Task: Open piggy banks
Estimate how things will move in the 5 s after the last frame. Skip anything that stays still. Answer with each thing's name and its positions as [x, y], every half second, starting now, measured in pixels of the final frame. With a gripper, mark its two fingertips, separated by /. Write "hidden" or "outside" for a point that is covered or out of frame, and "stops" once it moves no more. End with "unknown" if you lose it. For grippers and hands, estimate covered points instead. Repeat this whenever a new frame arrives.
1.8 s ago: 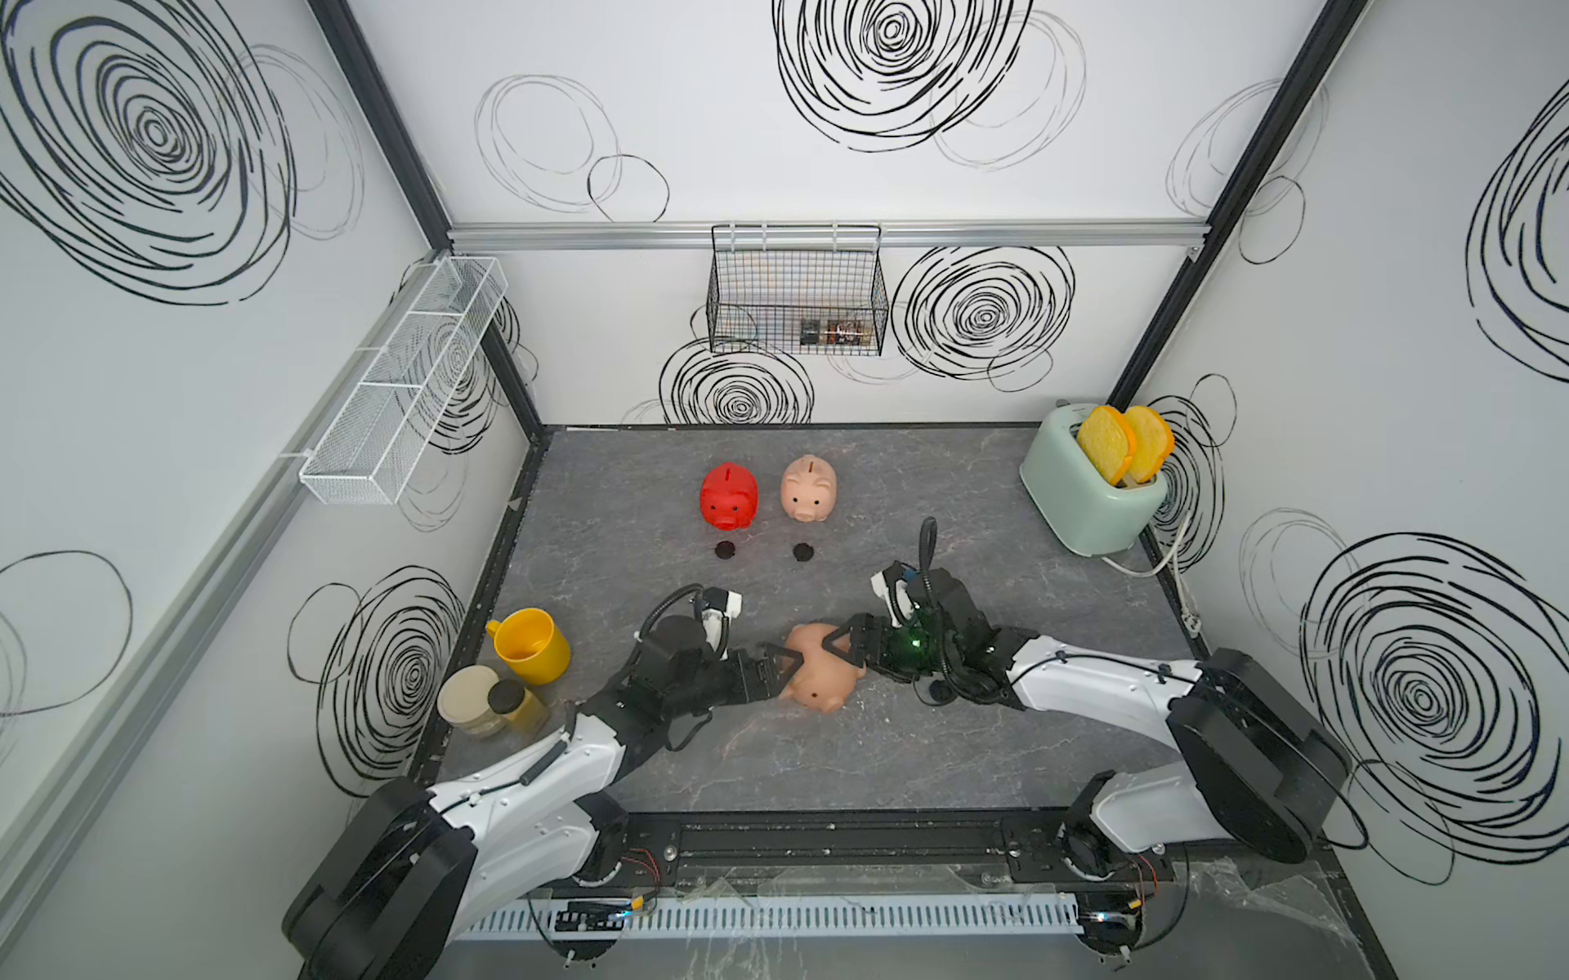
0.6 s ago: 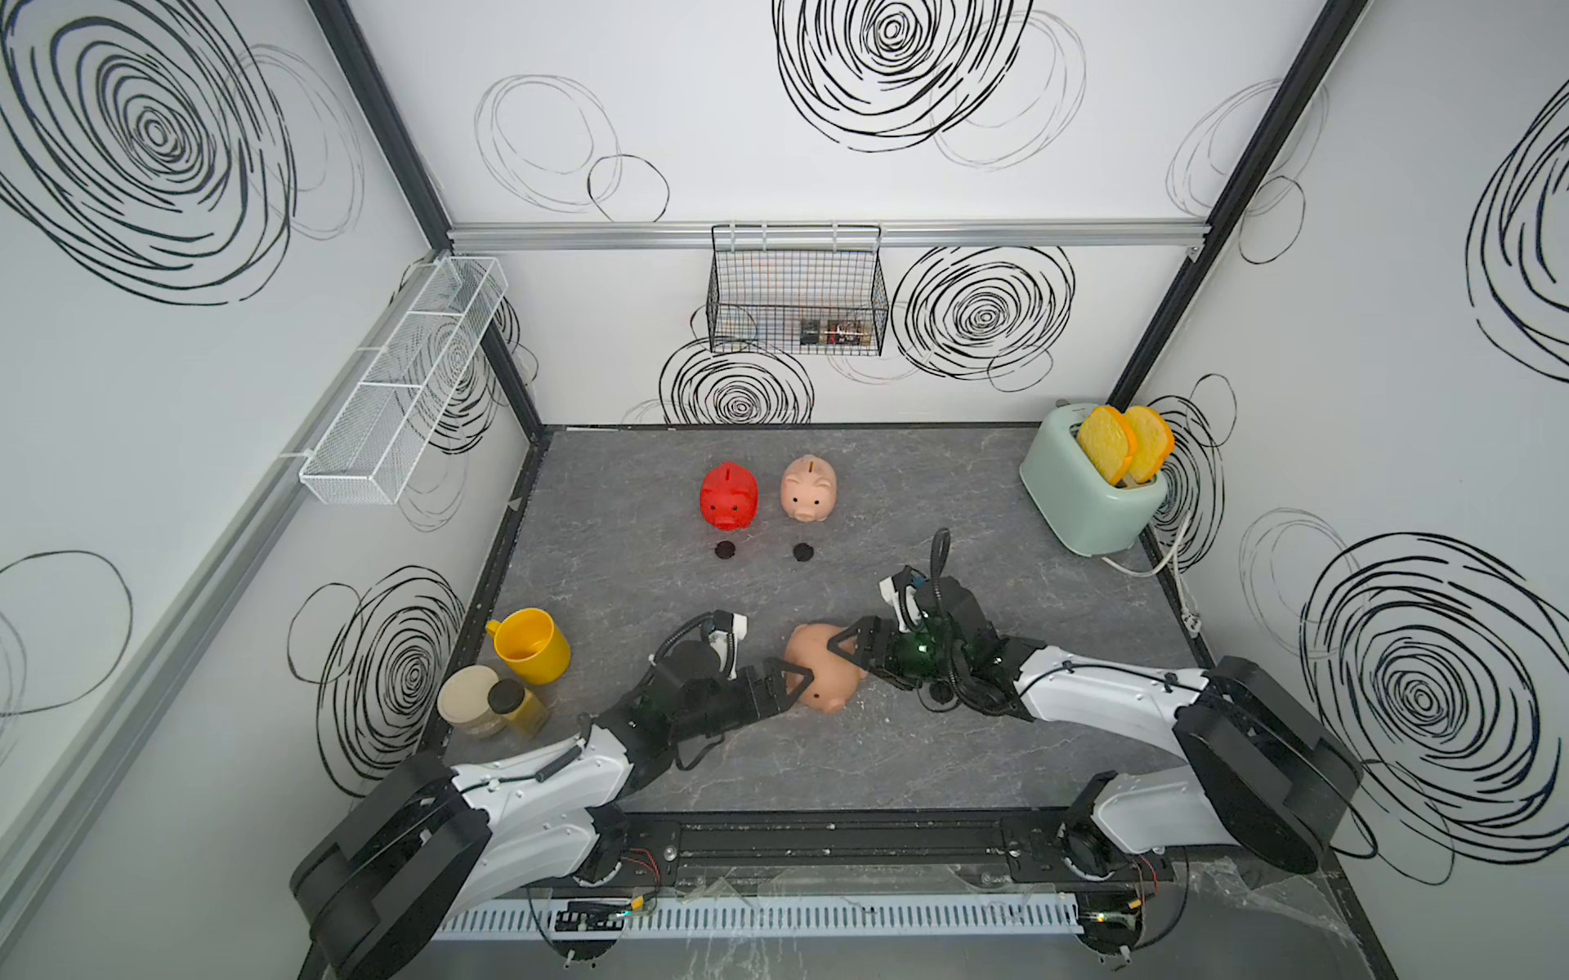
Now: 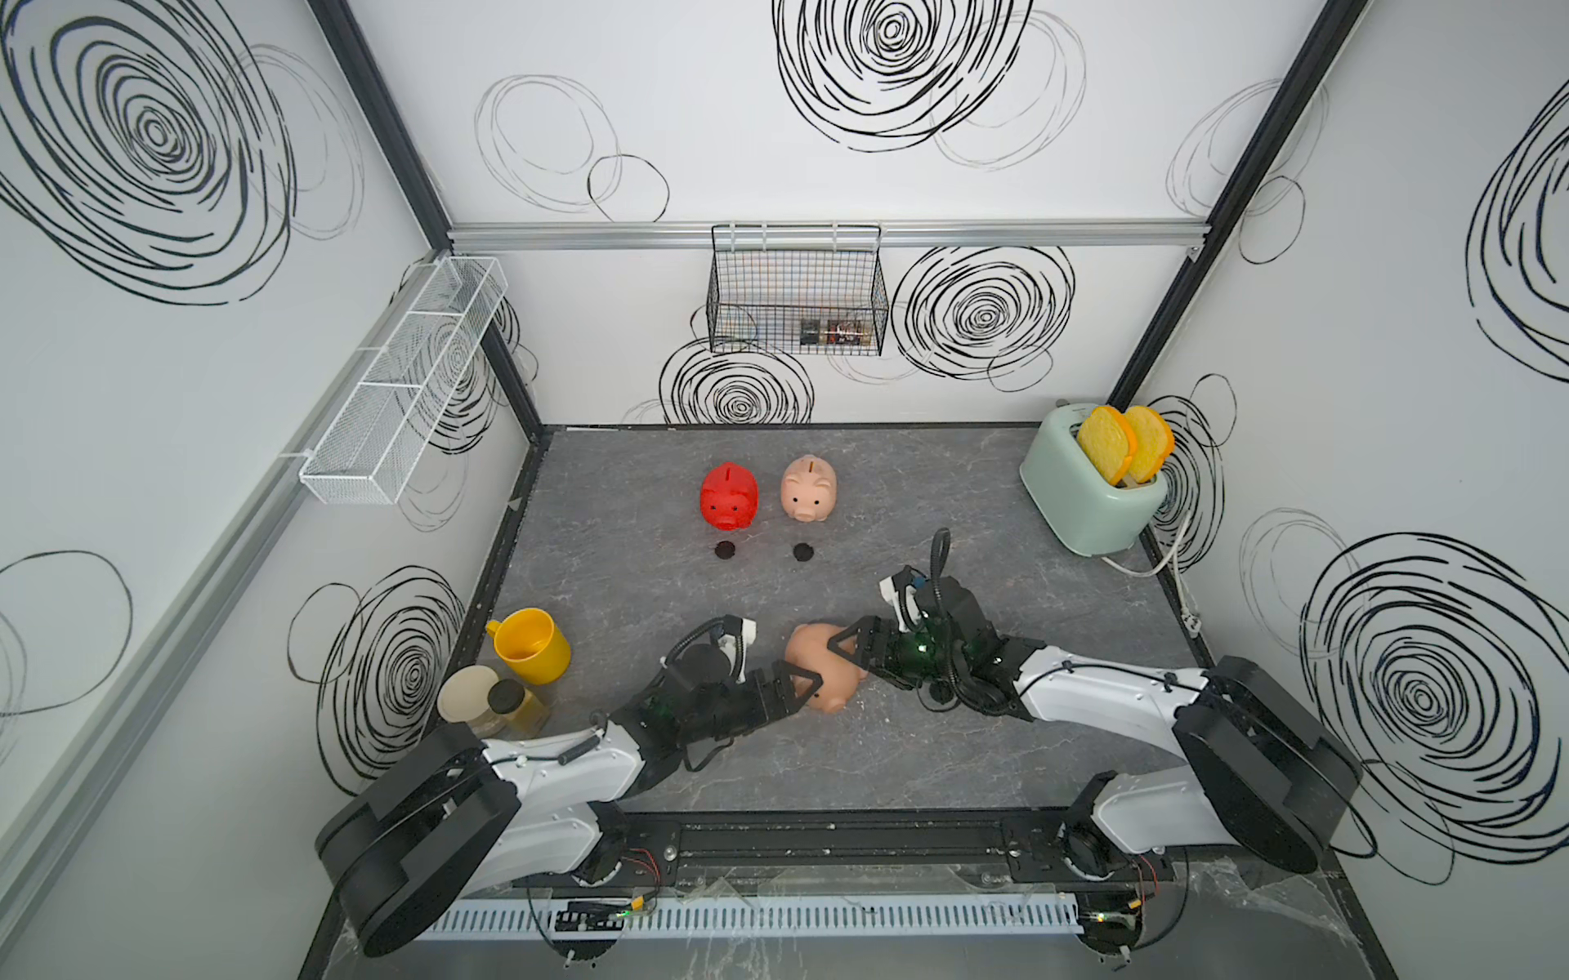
peach piggy bank: [824, 666] [824, 666] [824, 666] [820, 665] [817, 664] [812, 648] [819, 631] [843, 636] [860, 645] stops
left gripper: [821, 676]/[809, 681] [822, 675]/[810, 681] [824, 674]/[811, 681] [819, 673]/[808, 679] [815, 672]/[805, 677] [817, 659]/[805, 654] [832, 651]/[821, 627] [863, 665]/[862, 627] [886, 680]/[895, 640] [894, 683]/[907, 646] [902, 686]/[919, 653]
right gripper: [826, 642]/[851, 657] [826, 642]/[851, 657] [826, 642]/[851, 657] [827, 643]/[852, 658] [828, 644]/[853, 659] [857, 624]/[885, 657] [898, 614]/[923, 657] [920, 621]/[946, 667] [931, 628]/[957, 677] stops

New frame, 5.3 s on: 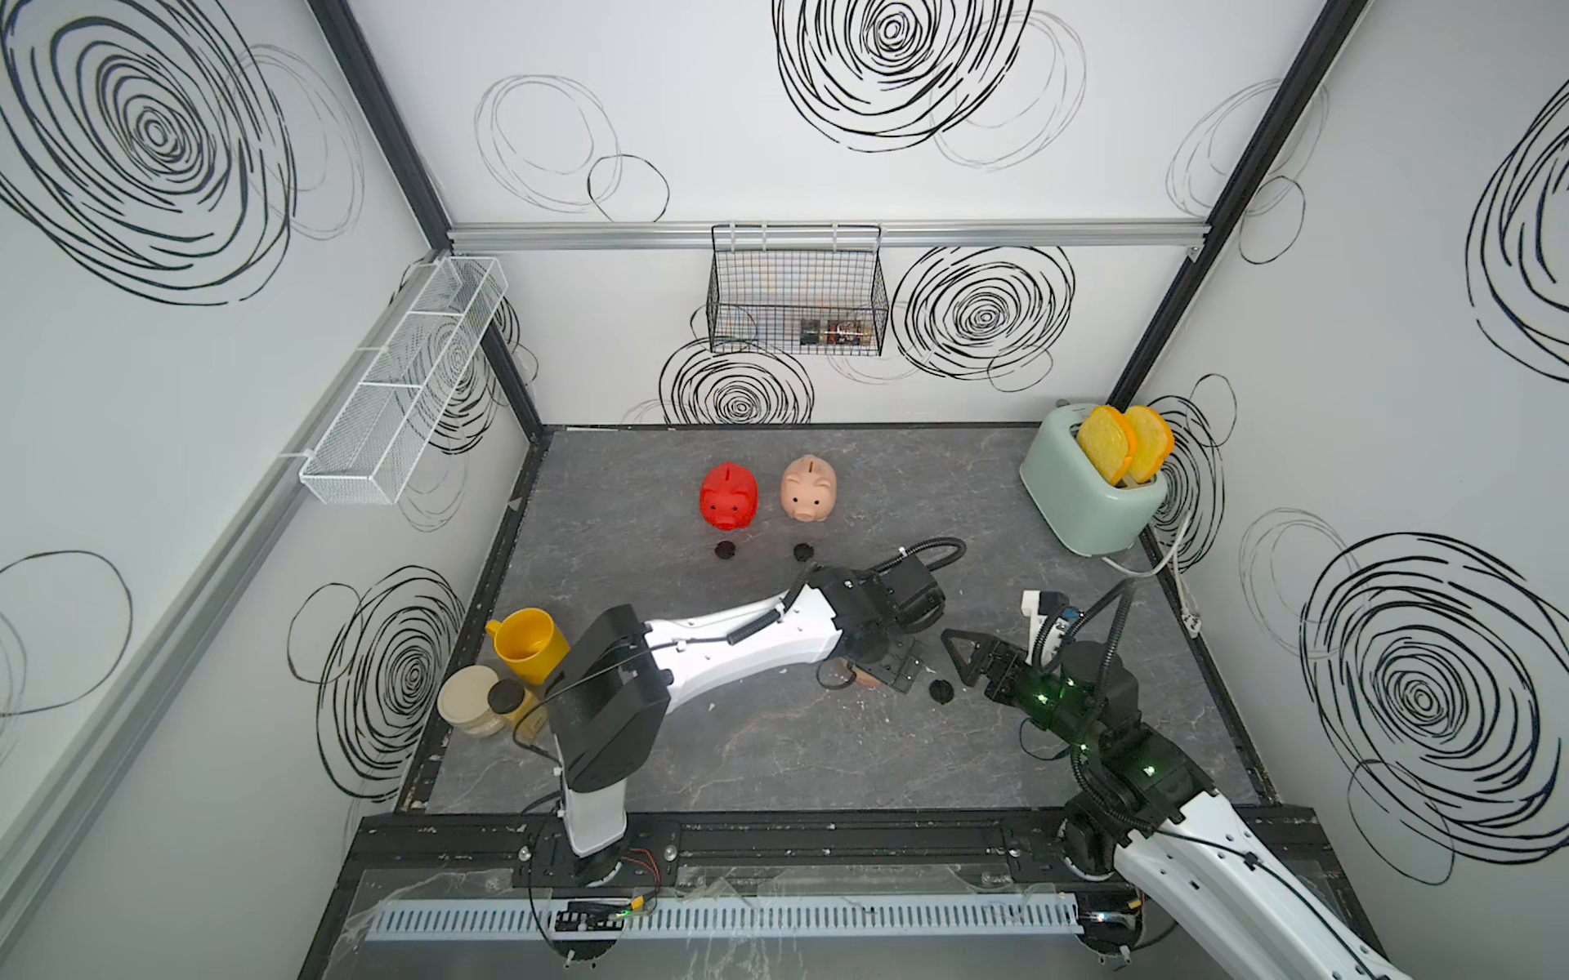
peach piggy bank: [875, 647] [884, 649] [886, 648] [885, 647] [885, 647] [885, 647] [885, 647] [890, 627] [897, 600] [895, 562] [885, 523]
left gripper: [907, 688]/[927, 657] [893, 685]/[909, 651] [839, 673]/[857, 636] [796, 664]/[816, 624] [782, 665]/[803, 624] [786, 672]/[808, 633] [792, 679]/[814, 640] [793, 663]/[813, 625] [792, 639]/[809, 601] [796, 622]/[810, 585] [805, 620]/[819, 582]
right gripper: [941, 635]/[966, 681] [941, 642]/[964, 685] [911, 652]/[933, 695] [878, 639]/[892, 684] [859, 616]/[862, 663] [851, 626]/[856, 671] [854, 630]/[859, 674] [862, 606]/[865, 649] [871, 574]/[872, 616] [872, 533]/[870, 573] [862, 492]/[862, 528]

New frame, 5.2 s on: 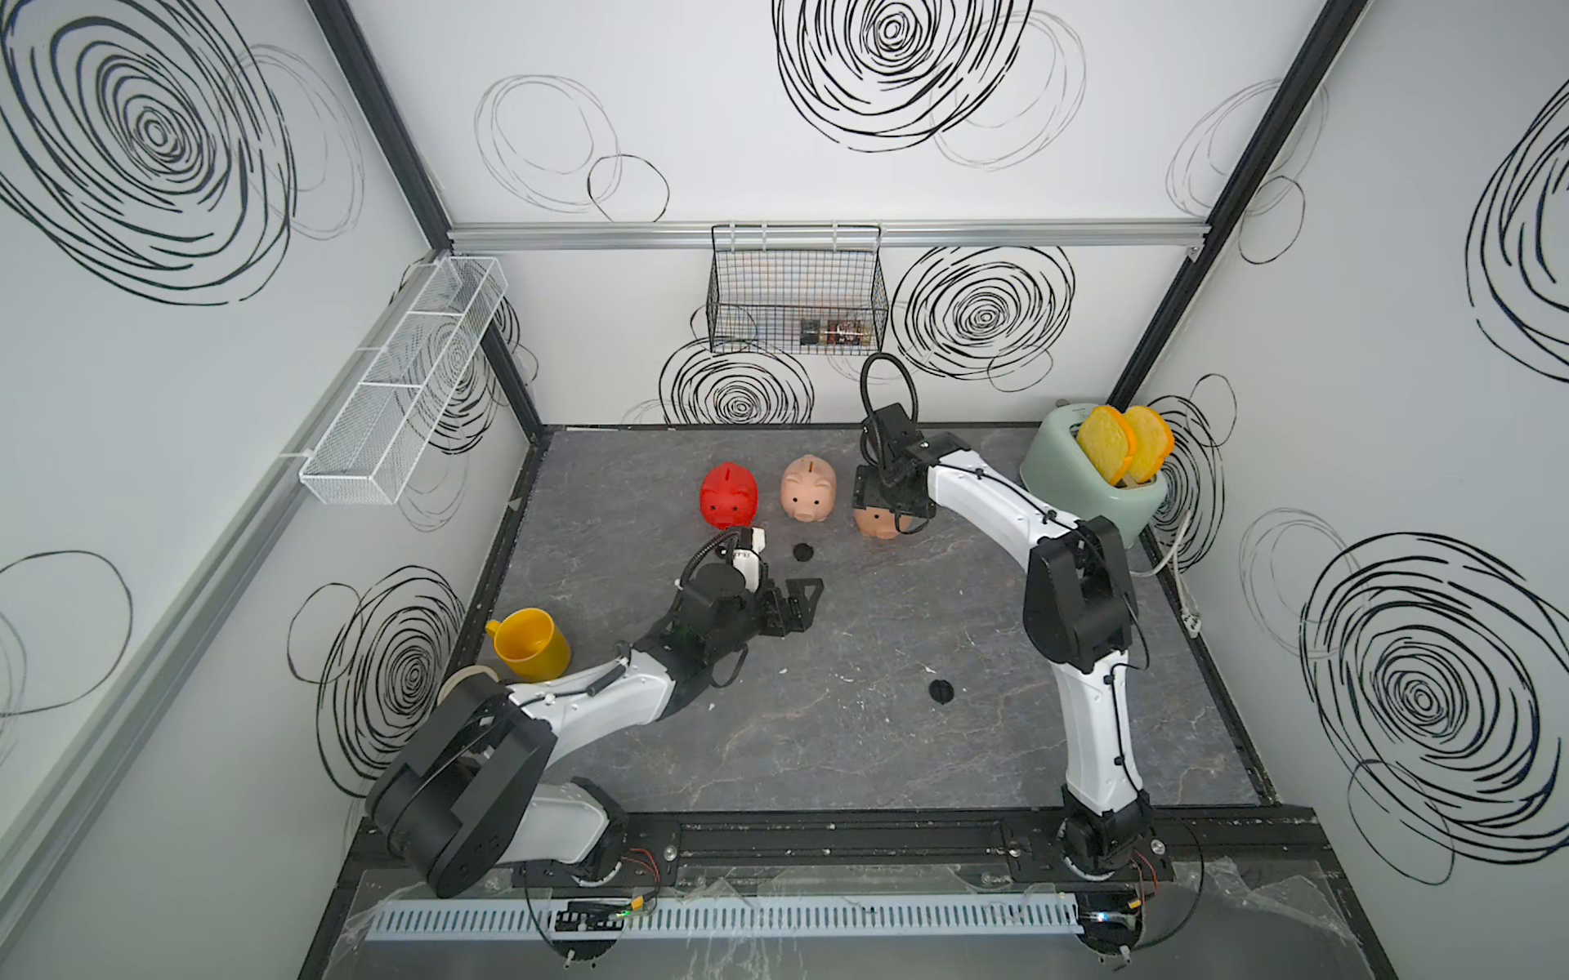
left gripper: [809, 620]/[824, 581] [807, 623]/[822, 584] [805, 627]/[820, 588] [807, 639]/[824, 598] [822, 684]/[845, 637] [844, 746]/[869, 697] [866, 767]/[894, 720] [876, 773]/[905, 726] [879, 770]/[908, 724] stops
right gripper: [858, 473]/[858, 507] [858, 464]/[856, 498] [858, 462]/[856, 496] [865, 468]/[862, 503] [894, 513]/[890, 553] [922, 615]/[920, 655] [931, 650]/[932, 688] [929, 665]/[937, 698] [927, 669]/[937, 698] stops

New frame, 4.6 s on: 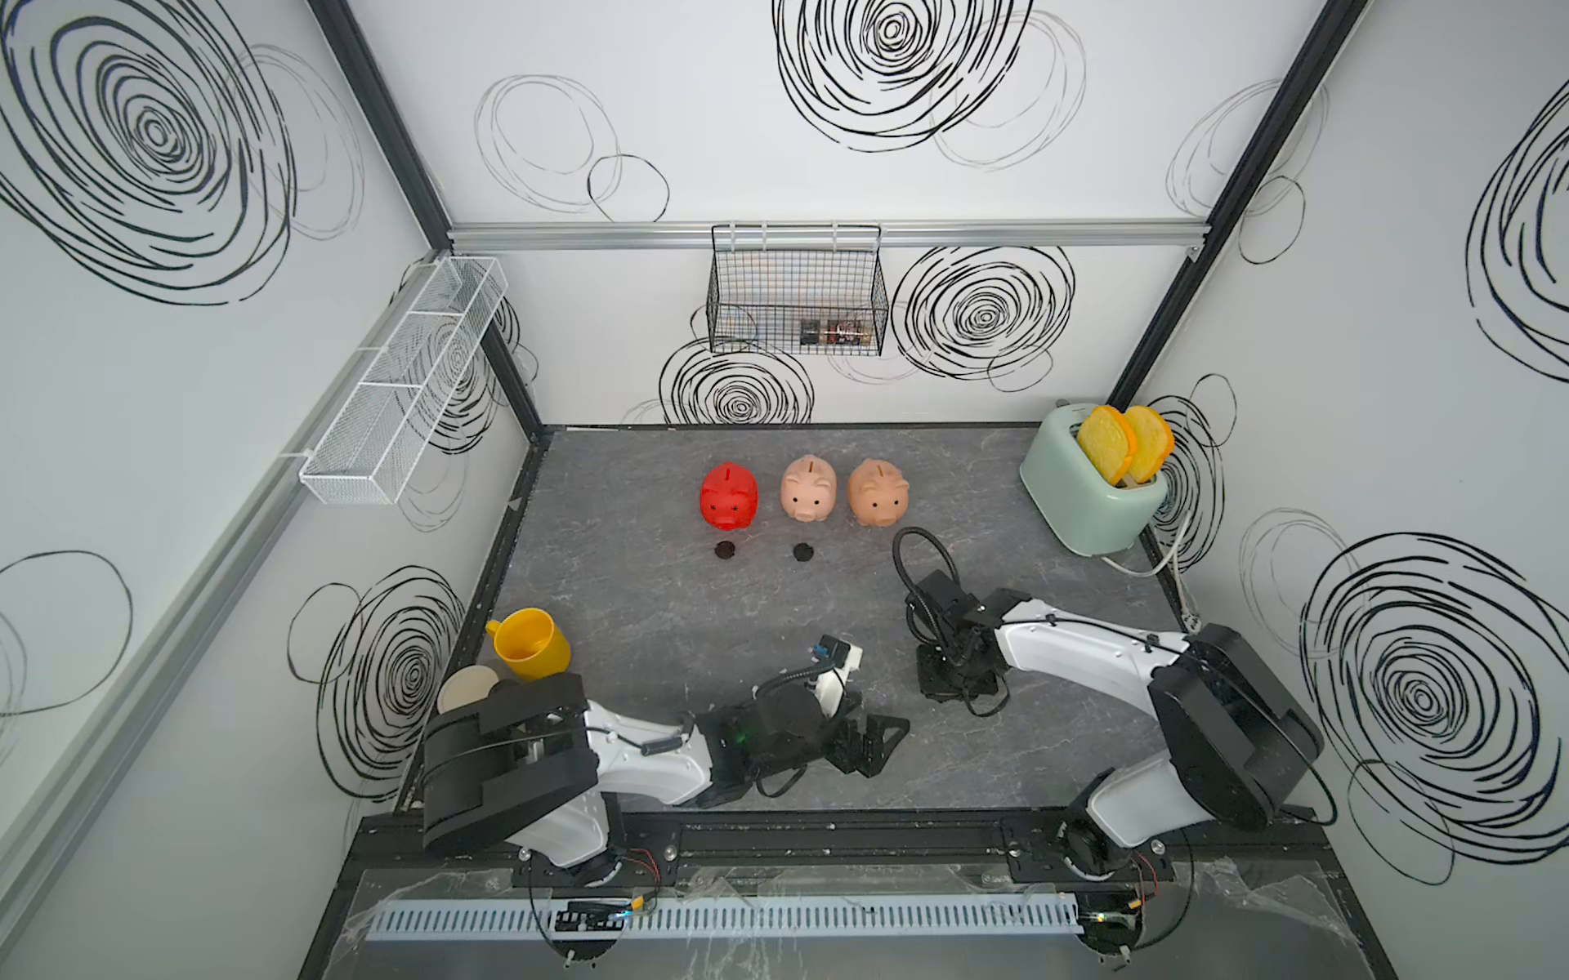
black round plug: [941, 691] [941, 691] [938, 676] [927, 636] [914, 589] [901, 563] [891, 553] stops
left gripper: [880, 767]/[910, 723] [878, 757]/[907, 711] [878, 731]/[907, 686] [868, 684]/[895, 640] [845, 636]/[865, 598] [831, 615]/[849, 577] [824, 614]/[841, 574] [819, 615]/[836, 575] [815, 615]/[832, 574] [812, 614]/[828, 574] [794, 614]/[809, 570]
right gripper: [927, 674]/[939, 698] [928, 679]/[939, 698] [928, 668]/[935, 685] [922, 626]/[925, 645] [911, 581]/[916, 597] [899, 555]/[904, 570] [890, 545]/[894, 560] [886, 539]/[889, 554] [885, 538]/[887, 552] [885, 538]/[889, 554] [898, 539]/[910, 560]

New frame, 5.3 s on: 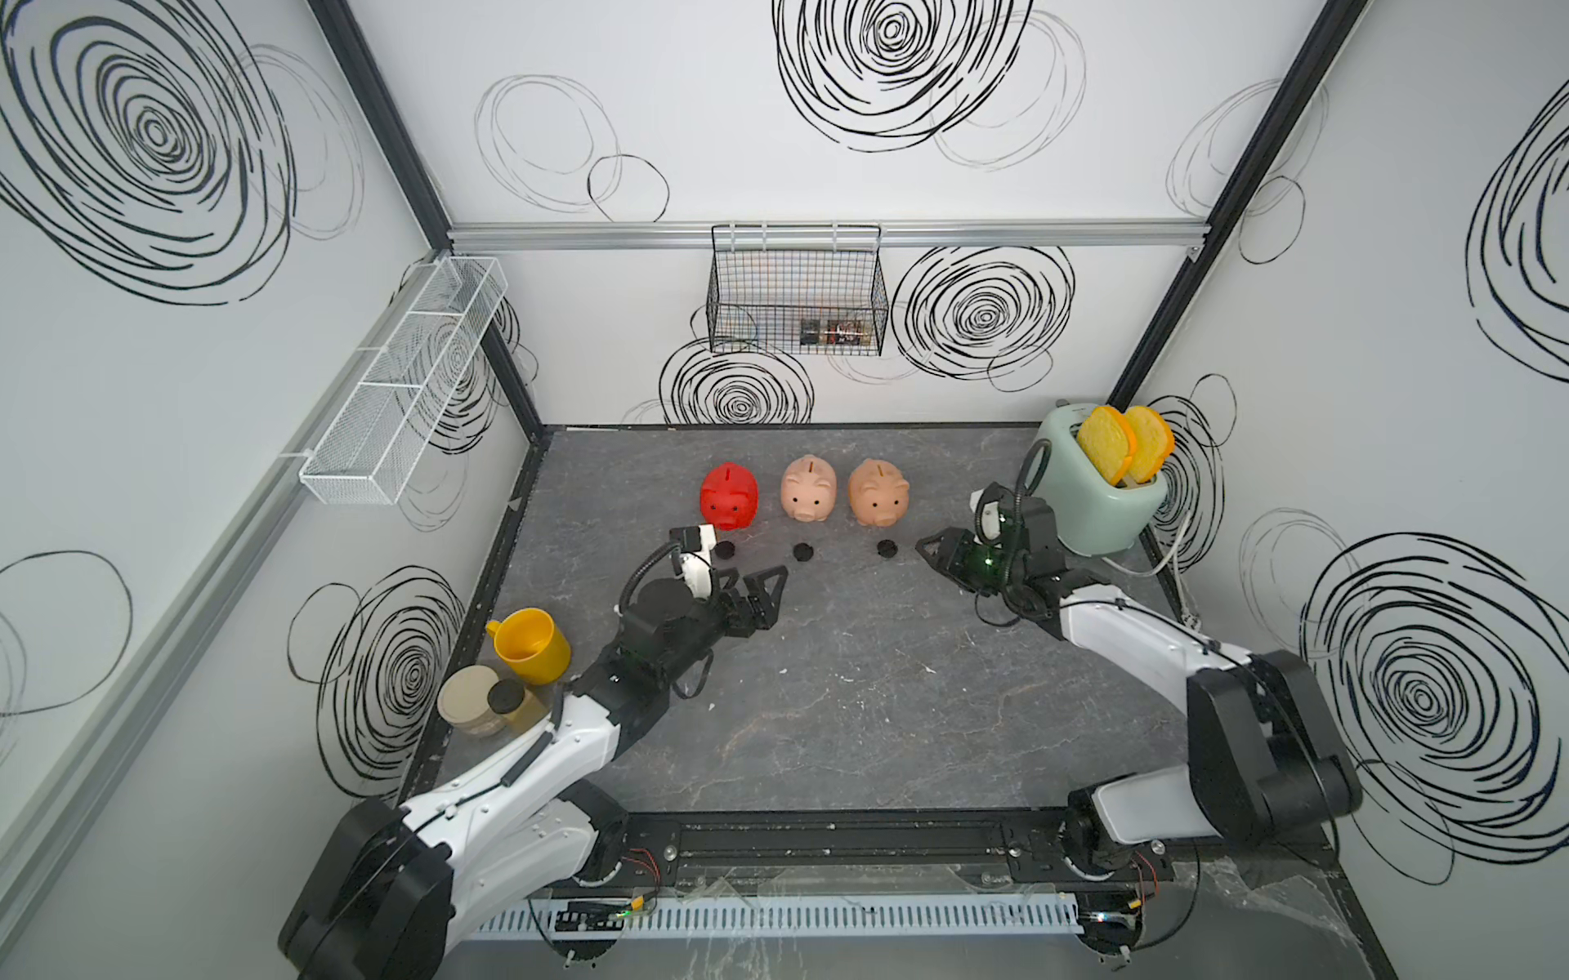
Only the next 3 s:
left gripper: [772, 617]/[787, 568] [709, 630]/[706, 576] [689, 627]/[679, 570] [668, 620]/[654, 564] [662, 620]/[652, 566] [679, 601]/[671, 549] [679, 603]/[667, 551]
right gripper: [917, 544]/[939, 568] [988, 556]/[1003, 593] [1021, 555]/[1027, 592] [1030, 548]/[1027, 590] [1020, 563]/[1017, 605] [999, 558]/[999, 602] [1003, 554]/[1003, 600]

